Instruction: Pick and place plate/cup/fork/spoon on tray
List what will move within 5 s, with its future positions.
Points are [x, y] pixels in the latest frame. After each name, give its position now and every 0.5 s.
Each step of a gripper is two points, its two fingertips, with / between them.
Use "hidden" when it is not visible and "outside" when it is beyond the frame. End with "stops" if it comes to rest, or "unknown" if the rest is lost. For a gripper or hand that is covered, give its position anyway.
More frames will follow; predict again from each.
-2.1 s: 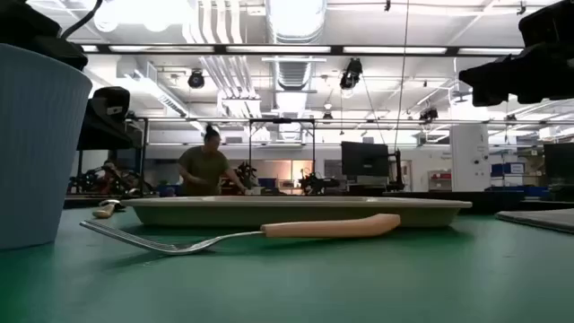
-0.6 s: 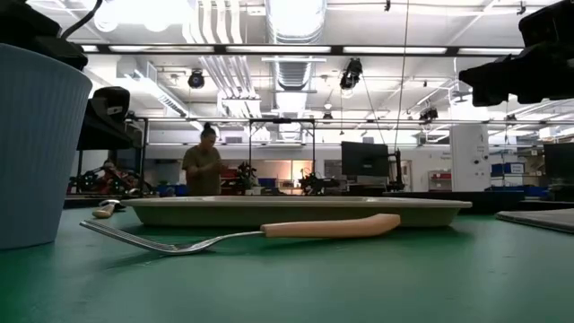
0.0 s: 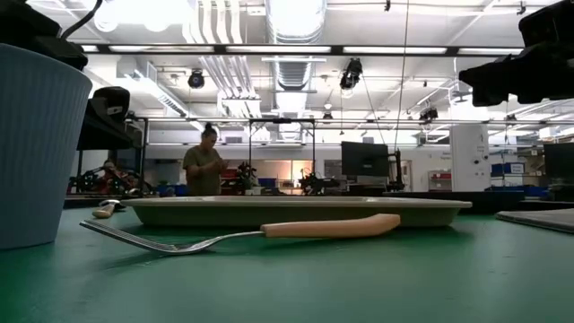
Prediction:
robot's left gripper: [125, 150]/[125, 150] [125, 150]/[125, 150] [125, 150]/[125, 150] [125, 150]/[125, 150] [134, 147]/[134, 147] [160, 61]/[160, 61] outside [156, 7]/[156, 7] [179, 56]/[179, 56] [170, 80]/[170, 80] [160, 80]/[160, 80]
robot's right gripper: [467, 94]/[464, 95] [467, 94]/[464, 95] [467, 94]/[464, 95] [467, 94]/[464, 95] [467, 94]/[464, 95] [458, 41]/[455, 45] [426, 54]/[425, 57] [406, 82]/[407, 84] [385, 113]/[387, 114] [390, 131]/[392, 131] [385, 145]/[386, 145]

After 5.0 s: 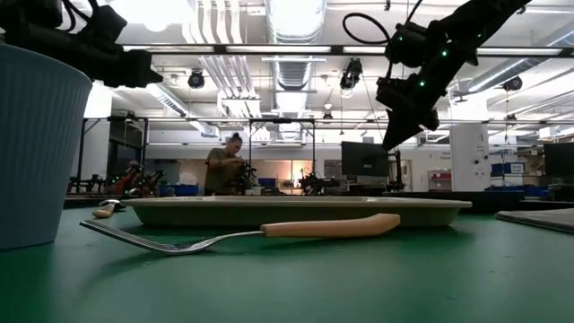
dark gray round plate: [454, 202] [454, 202] [454, 202] [455, 201] [456, 201] [421, 170] [380, 145] [322, 154] [305, 181] [303, 187] [300, 193]
robot's right gripper: [385, 145]/[386, 145] [401, 155]/[407, 156] [399, 170]/[409, 174] [405, 196]/[415, 196] [412, 199]/[413, 199] [408, 157]/[408, 157] [354, 110]/[354, 110] [302, 138]/[302, 138] [287, 174]/[287, 174] [278, 185]/[279, 185] [273, 183]/[279, 181]

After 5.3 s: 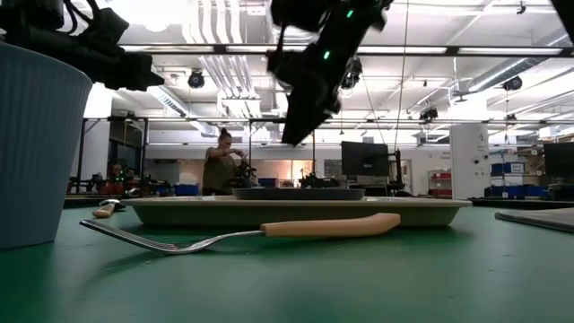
fork with wooden handle: [244, 233] [244, 233] [244, 233] [244, 233] [244, 233] [246, 233] [259, 231] [285, 167] [304, 131] [302, 172] hidden
robot's left gripper: [162, 84]/[162, 84] [181, 87]/[181, 87] [190, 93]/[190, 93] [189, 92]/[189, 92] [187, 99]/[187, 99] [190, 76]/[190, 76] stops
robot's right gripper: [288, 144]/[294, 144] [324, 90]/[324, 97] [354, 68]/[346, 78] [295, 99]/[288, 109] [251, 197]/[249, 192] [263, 233]/[261, 225] [259, 252]/[258, 250] [268, 183]/[267, 184] [286, 117]/[286, 117] [281, 174]/[281, 174] [313, 209]/[312, 208]

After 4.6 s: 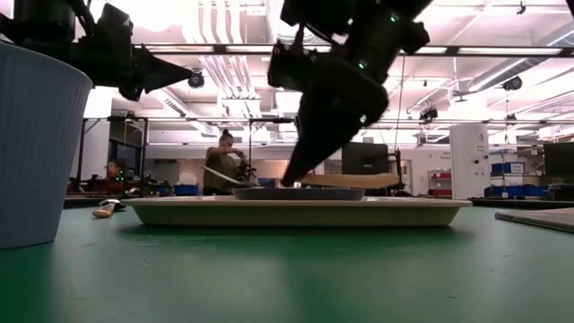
spoon with wooden handle: [108, 209] [108, 209] [108, 209] [108, 209] [108, 209] [108, 209] [105, 210] [105, 210] [112, 203] [128, 184] [233, 65]
robot's left gripper: [190, 75]/[190, 75] [190, 75]/[190, 75] [190, 75]/[190, 75] [190, 95]/[190, 95] [160, 165]/[160, 165] [112, 192]/[112, 192] [104, 202]/[104, 202] [100, 198]/[115, 198] [97, 209]/[107, 210] [134, 182]/[134, 182] [254, 49]/[254, 49]
robot's right gripper: [287, 182]/[287, 182] [318, 214]/[317, 213] [317, 210]/[316, 208] [332, 137]/[331, 139] [355, 66]/[353, 69] [377, 46]/[373, 48] [389, 42]/[384, 45] stops

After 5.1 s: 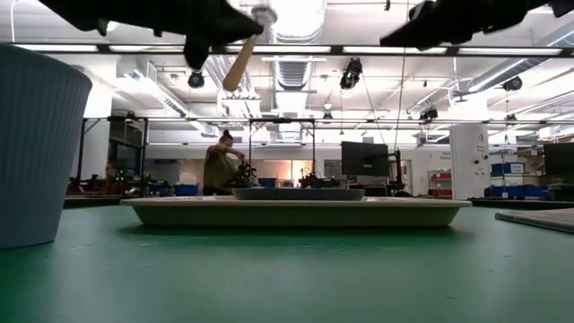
spoon with wooden handle: [248, 48] [285, 32] [314, 35] [338, 38] [345, 43] [354, 59] [366, 78] [388, 120] [377, 120] [370, 110] [370, 111]
robot's left gripper: [259, 34]/[259, 34] [289, 9]/[289, 9] outside [339, 5]/[339, 5] [341, 1]/[341, 1] [337, 21]/[340, 14] [331, 64]/[340, 45] [318, 104]/[328, 82] [310, 130]/[322, 108] [315, 122]/[326, 99] [318, 115]/[324, 102]
robot's right gripper: [389, 38]/[383, 41] [374, 0]/[368, 11] [338, 21]/[338, 32] [330, 23]/[330, 34] [331, 26]/[330, 27] [336, 37]/[336, 38] [363, 88]/[363, 87] [390, 123]/[389, 122] [378, 116]/[377, 114] [371, 112]/[371, 110] [371, 111]/[371, 110]

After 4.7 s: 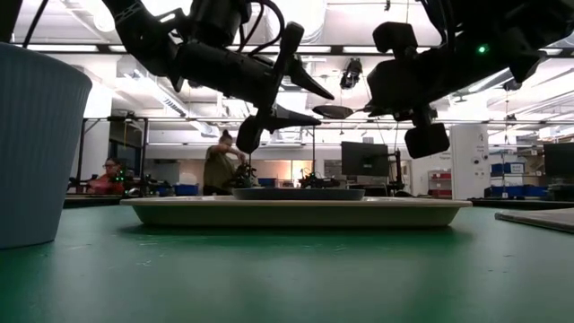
spoon with wooden handle: [370, 109] [369, 113] [369, 115] [368, 110] [363, 100] [347, 95] [321, 101] [312, 131] [308, 159] [304, 183] [302, 196]
robot's left gripper: [316, 119]/[326, 98] [319, 114]/[323, 105] [323, 121]/[324, 119] [322, 120]/[322, 120] [315, 110]/[315, 110] [297, 112]/[297, 112] [263, 101]/[263, 101] [253, 116]/[253, 116] [251, 168]/[251, 168] [254, 183]/[254, 183] [253, 184]/[253, 184]
robot's right gripper: [371, 111]/[371, 109] [371, 112]/[370, 110] [369, 116]/[368, 113] [365, 118]/[364, 114] [352, 107]/[351, 93] [354, 95]/[356, 81] [349, 86]/[354, 76] [363, 50]/[366, 49] [388, 29]/[388, 33] stops

